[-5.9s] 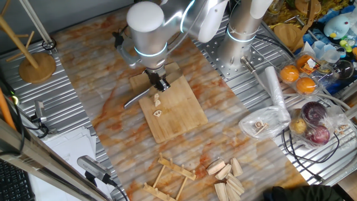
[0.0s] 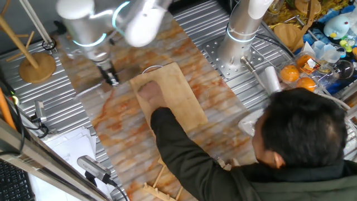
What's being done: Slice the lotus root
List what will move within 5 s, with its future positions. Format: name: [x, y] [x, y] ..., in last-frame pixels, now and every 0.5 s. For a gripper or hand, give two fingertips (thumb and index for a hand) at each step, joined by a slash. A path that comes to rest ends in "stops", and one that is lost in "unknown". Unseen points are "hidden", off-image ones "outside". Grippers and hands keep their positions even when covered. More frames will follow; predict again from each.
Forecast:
steel cleaver: [110, 82] [134, 82] [155, 81] [164, 79] [161, 76] [154, 78] [152, 80] [151, 80] stops
human hand: [153, 89]/[147, 87] [218, 128]/[222, 121] [258, 152]/[266, 142] outside outside outside outside outside outside outside outside
gripper: [110, 86]/[109, 86] [132, 85]/[132, 85] [156, 83]/[156, 83] [168, 81]/[168, 81] [167, 81]/[167, 81] [161, 80]/[161, 80] [157, 82]/[157, 82] [155, 84]/[155, 84] [155, 85]/[155, 84] [154, 85]/[154, 85] [153, 87]/[153, 87]

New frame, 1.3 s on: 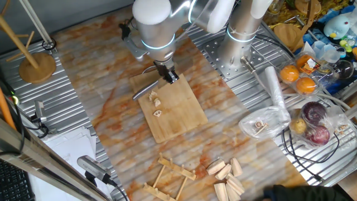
steel cleaver: [165, 78] [163, 77] [157, 77] [152, 79] [151, 80] stops
gripper: [168, 81]/[168, 81] [167, 82]/[167, 81] [162, 79]/[162, 79] [158, 82]/[157, 82] [156, 84]/[155, 84] [155, 84]/[155, 84] [155, 85]/[154, 85] [153, 86]/[153, 86] stops

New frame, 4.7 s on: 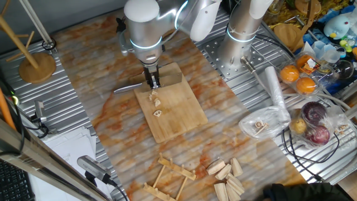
steel cleaver: [150, 82] [150, 82] [150, 83] [146, 82] [142, 82] [138, 82] [134, 82] [131, 82] [127, 82] [123, 82] [119, 82]
gripper: [154, 88]/[154, 88] [154, 88]/[154, 88] [154, 88]/[154, 88] [153, 89]/[153, 88] [154, 90]/[154, 90] [153, 90]/[153, 90] [149, 91]/[149, 91] [142, 92]/[142, 92] [131, 93]/[131, 93] [117, 93]/[117, 93] [104, 92]/[104, 92]

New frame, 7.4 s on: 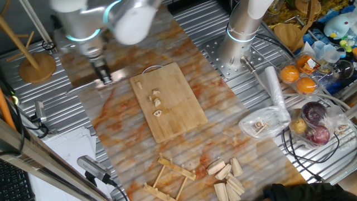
steel cleaver: [100, 81] [128, 79] [154, 75] [152, 75] [151, 74] [148, 75] [143, 77] [138, 79] stops
gripper: [108, 86]/[108, 85] [131, 84]/[131, 83] [155, 81]/[155, 81] [163, 80]/[163, 79] [160, 78]/[160, 78] [151, 79]/[151, 79] [145, 80]/[145, 80] [142, 82]/[142, 82] stops

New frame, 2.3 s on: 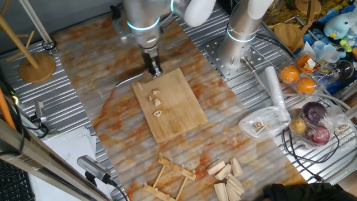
steel cleaver: [150, 74] [145, 76] [140, 78] [136, 78] stops
gripper: [154, 77]/[154, 77] [148, 80]/[148, 80] [143, 82]/[143, 81] [141, 81]/[141, 81] stops

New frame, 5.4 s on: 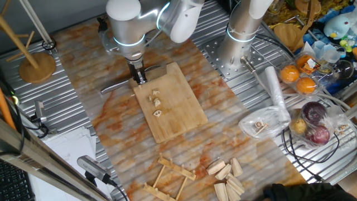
steel cleaver: [135, 79] [136, 78] [136, 78] [139, 79] [142, 85] [146, 92] [147, 93] [149, 94] stops
gripper: [140, 84]/[140, 83] [140, 83]/[140, 82] [142, 83]/[141, 82] [144, 82]/[144, 82] [148, 88]/[148, 87] [150, 94]/[150, 93] [151, 100]/[151, 99] [153, 102]/[153, 102] [155, 100]/[155, 99] [154, 98]/[154, 98] [154, 96]/[154, 96]

